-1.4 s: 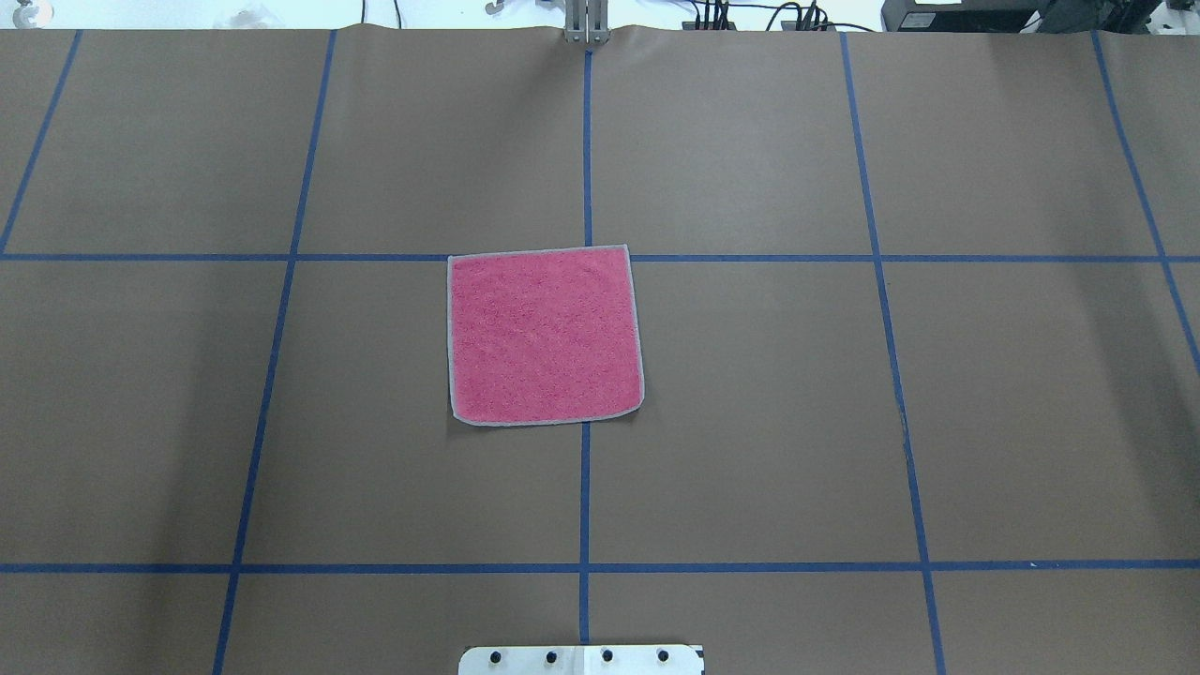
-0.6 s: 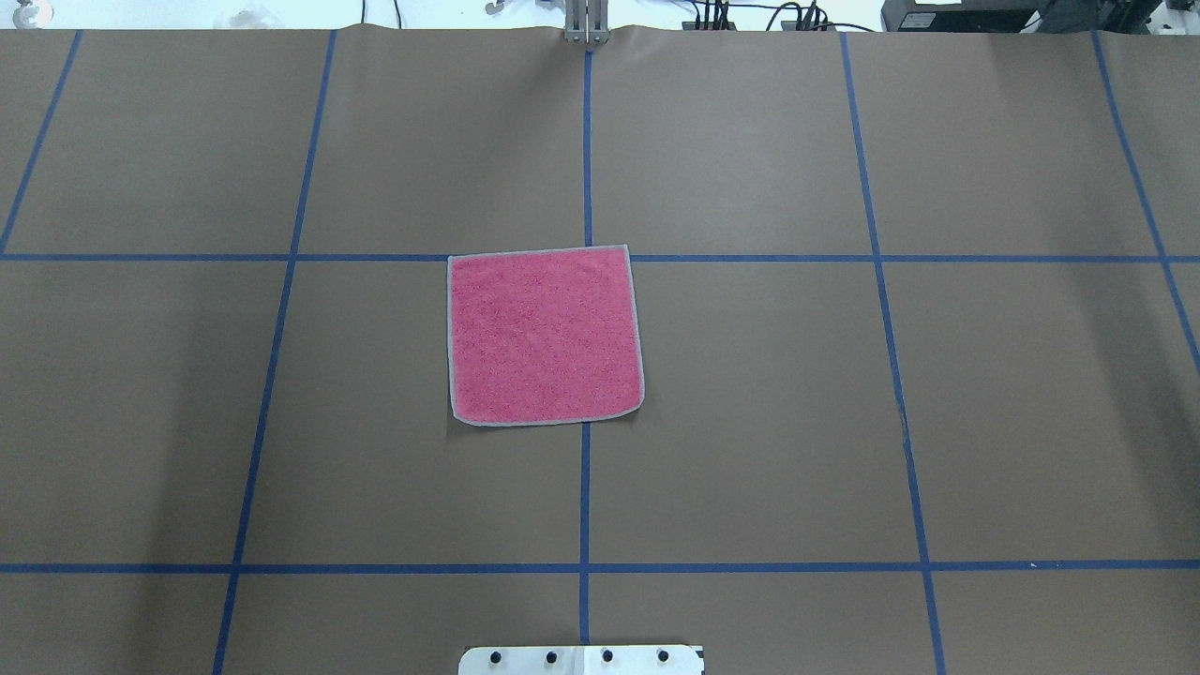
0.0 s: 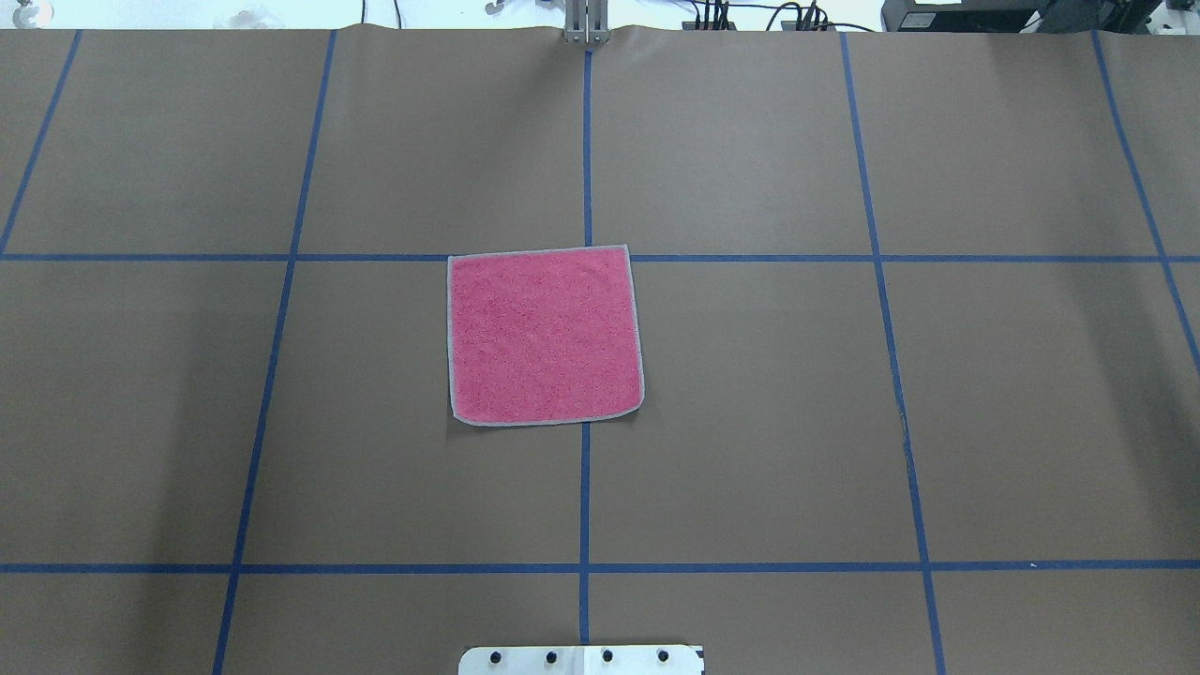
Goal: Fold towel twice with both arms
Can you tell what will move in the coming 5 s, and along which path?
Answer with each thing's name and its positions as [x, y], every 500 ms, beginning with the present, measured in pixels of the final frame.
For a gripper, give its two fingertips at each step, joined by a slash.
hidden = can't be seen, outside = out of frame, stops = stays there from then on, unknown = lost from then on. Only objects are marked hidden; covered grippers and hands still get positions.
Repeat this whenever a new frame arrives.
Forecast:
robot's left gripper: outside outside outside [86, 279]/[148, 254] [309, 341]/[370, 299] [393, 384]/[450, 332] [407, 406]/[463, 354] stops
robot's right gripper: outside outside [1108, 236]/[1168, 241] [942, 235]/[1006, 253] [784, 273]/[846, 305] [679, 334]/[736, 377] [644, 364]/[694, 410] [621, 362]/[667, 408] [625, 383]/[658, 415] [632, 391]/[648, 407] [634, 393]/[652, 411]

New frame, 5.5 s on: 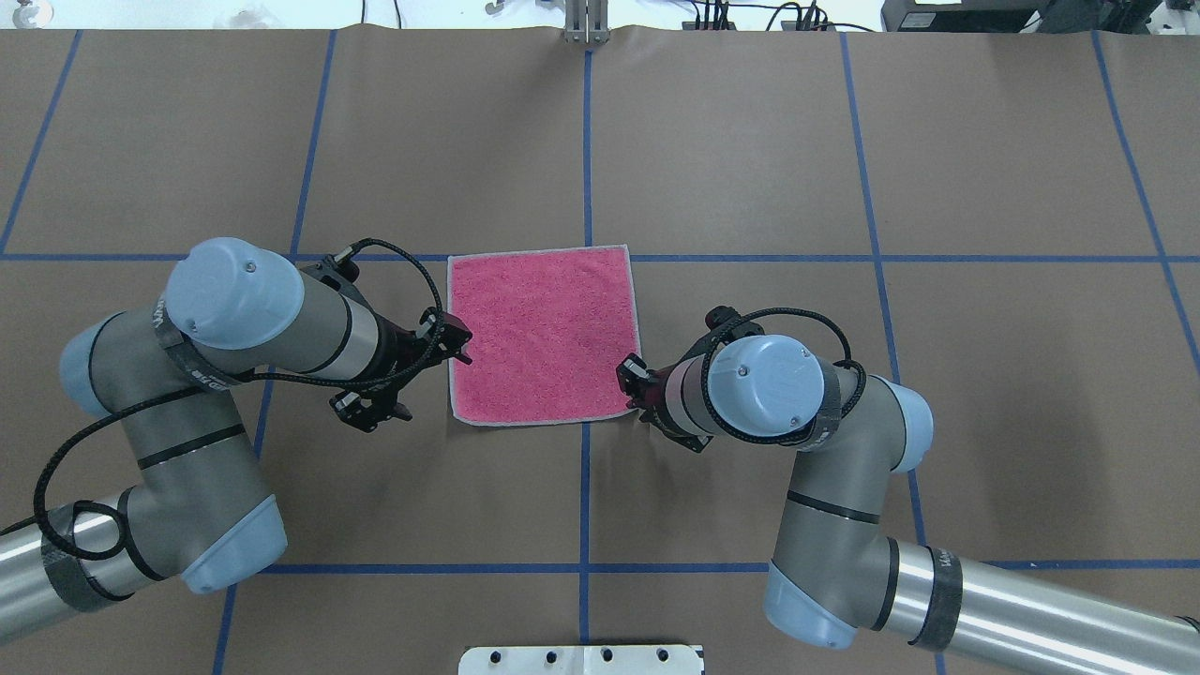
pink and grey towel: [546, 336] [546, 336] [546, 336] [546, 336] [546, 336] [546, 336] [546, 336] [548, 338] [550, 340] [560, 349] [567, 361]
robot's left gripper: [412, 412]/[466, 361] [415, 416]/[469, 365] [429, 442]/[479, 394] [439, 437]/[477, 401] [442, 433]/[473, 404] [446, 427]/[469, 405] [448, 428]/[471, 407] [457, 423]/[468, 413] [469, 417]/[469, 417] [474, 424]/[474, 424] [480, 427]/[480, 427]
robot's right gripper: [632, 401]/[648, 416] [646, 407]/[646, 407] [641, 404]/[641, 404] [642, 403]/[642, 403] [645, 403]/[645, 403] [646, 402]/[646, 402] [648, 402]/[648, 402] [650, 403]/[650, 403] [654, 402]/[654, 402] [659, 407]/[659, 407] [663, 422]/[663, 422]

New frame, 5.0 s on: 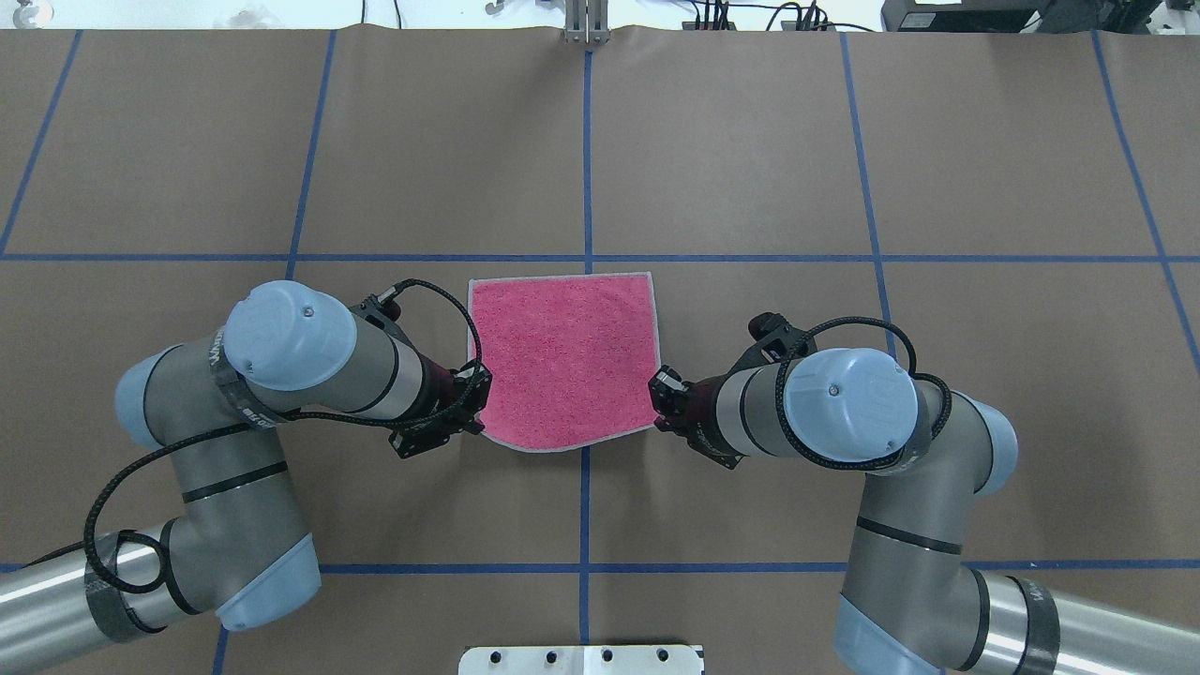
pink and grey towel: [566, 360] [577, 371] [586, 381] [590, 387] [590, 377] [589, 365] [589, 359] [589, 351] stops
robot's left gripper: [479, 427]/[479, 427] [483, 431]/[483, 431] [487, 441]/[487, 441] [494, 442]/[494, 442] [491, 410]/[491, 410] [498, 368]/[498, 368] [505, 351]/[505, 351] [499, 330]/[499, 330] [496, 325]/[496, 325] [503, 313]/[503, 313] [489, 299]/[509, 276]
robot's right gripper: [663, 421]/[663, 421] [665, 433]/[665, 433] [685, 458]/[685, 458] [681, 464]/[681, 464] [679, 416]/[679, 416] [684, 373]/[684, 373] [683, 354]/[683, 354] [683, 342]/[683, 342] [682, 334]/[682, 334] [680, 321]/[680, 321] [666, 279]/[687, 307]

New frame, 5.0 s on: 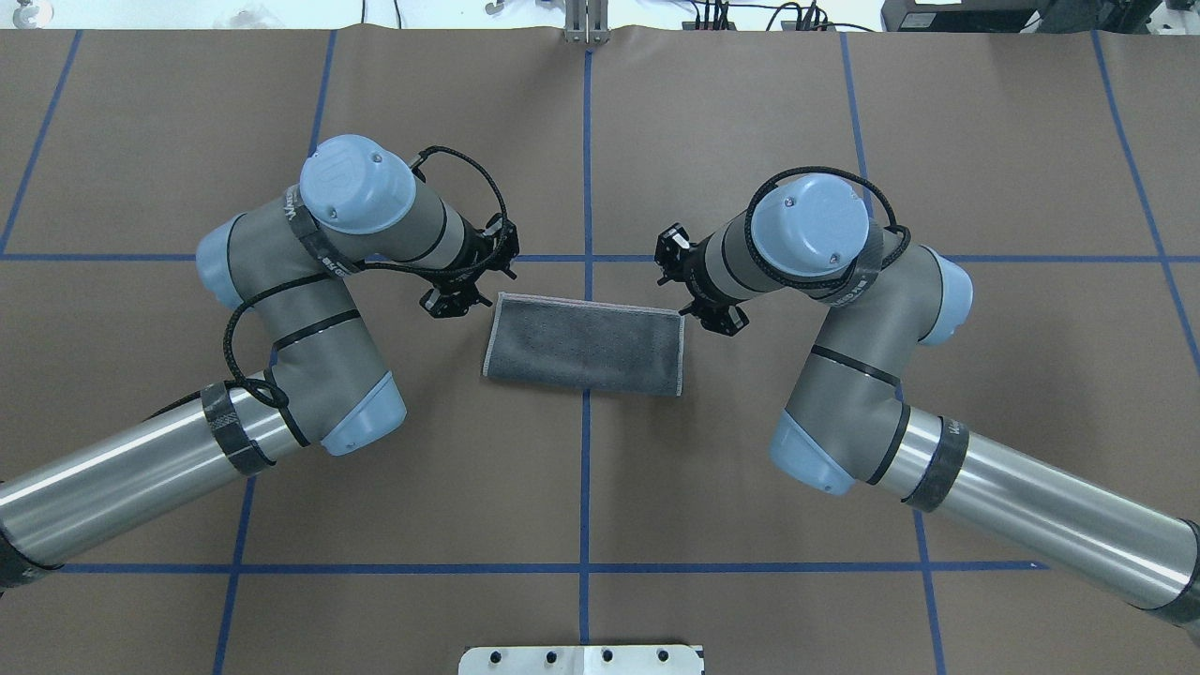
pink and grey towel: [585, 345] [585, 345] [585, 345] [585, 345] [585, 345] [585, 345] [585, 345] [584, 332] [584, 315] [583, 298] [574, 276]
robot's left gripper: [491, 301]/[508, 281] [469, 291]/[513, 237] [490, 324]/[533, 269] [487, 334]/[531, 279] [484, 379]/[527, 327] [495, 396]/[532, 350] [502, 384]/[524, 357] [507, 356]/[507, 355] [498, 296]/[499, 295] [535, 238]/[535, 237] [522, 203]/[524, 201]
robot's right gripper: [666, 283]/[685, 309] [665, 260]/[705, 316] [661, 263]/[702, 320] [645, 301]/[687, 356] [643, 305]/[687, 360] [646, 298]/[689, 354] stops

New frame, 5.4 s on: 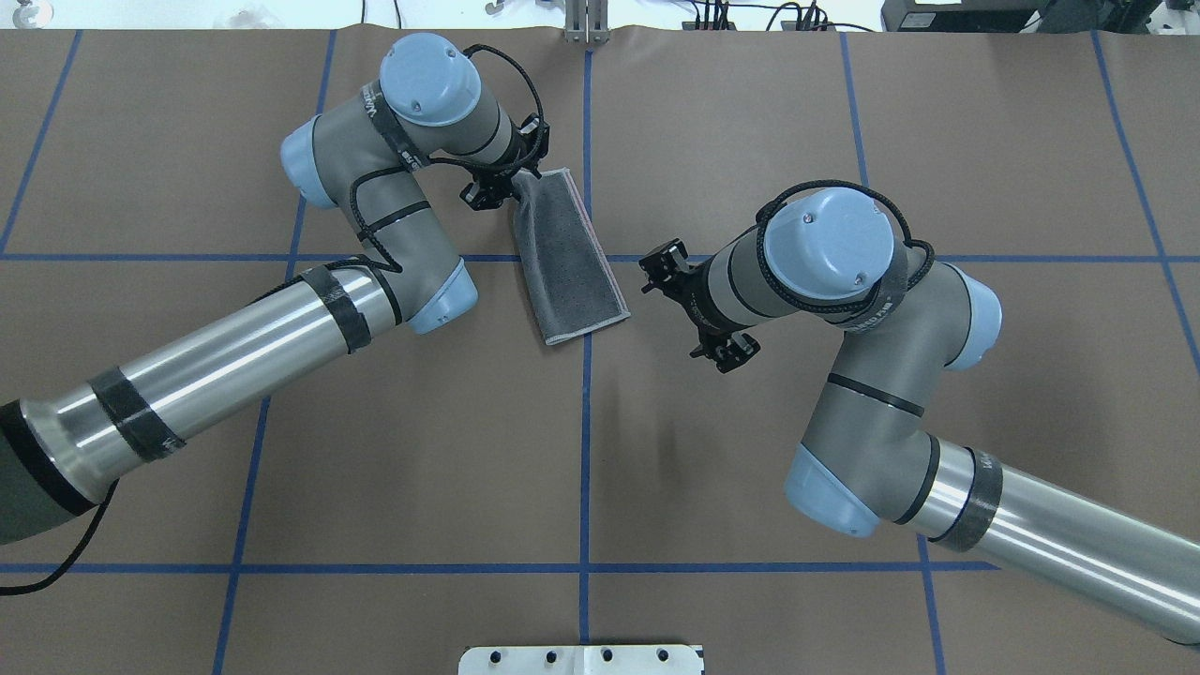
pink and grey towel: [566, 259] [564, 258] [561, 257] [559, 257] [559, 257] [559, 257] [559, 257] [559, 261] [558, 283] [554, 338] [545, 360]
robot's left gripper: [519, 195]/[531, 183] [481, 215]/[525, 168] [510, 299]/[550, 245] [542, 348]/[576, 296] [538, 364]/[569, 316] [538, 362]/[567, 319] [550, 346]/[561, 329] [562, 331]/[562, 330] [558, 381]/[558, 380] [538, 440]/[539, 439] [527, 441]/[528, 440]
robot's right gripper: [651, 291]/[695, 349] [656, 283]/[700, 342] [658, 279]/[702, 339] [686, 264]/[731, 322] [709, 252]/[756, 308] stops

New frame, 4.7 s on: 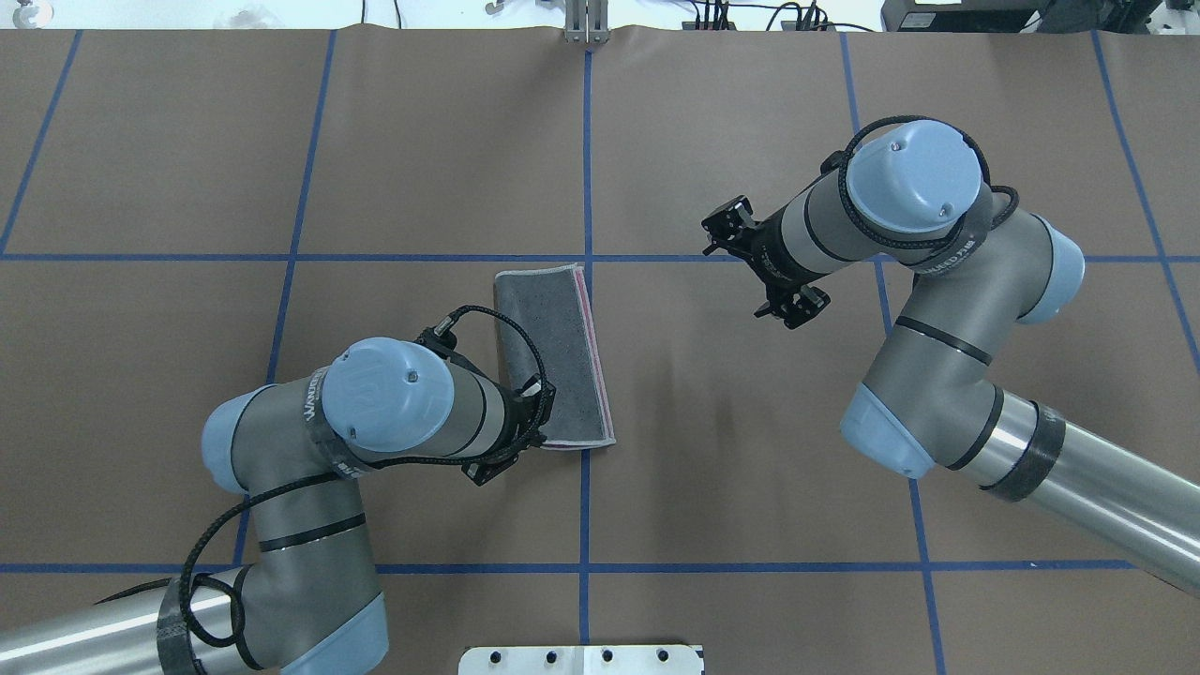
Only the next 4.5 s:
pink and grey towel: [553, 358] [540, 361] [540, 343] [537, 320] [535, 299] [532, 282] stops
robot's left gripper: [531, 452]/[532, 451] [524, 417]/[524, 416] [536, 352]/[537, 351] [526, 283]/[527, 282] [531, 254]/[531, 253] [529, 227]/[530, 227] [531, 218]/[548, 196] [510, 185]/[549, 128] [460, 221]/[502, 161] [431, 239]/[474, 177]
robot's right gripper: [712, 253]/[759, 309] [714, 255]/[761, 311] [715, 258]/[762, 313] [714, 261]/[761, 316] [712, 262]/[759, 317] [711, 266]/[757, 321] [708, 272]/[755, 327] [692, 280]/[739, 334] [615, 273]/[662, 325] [553, 253]/[594, 308]

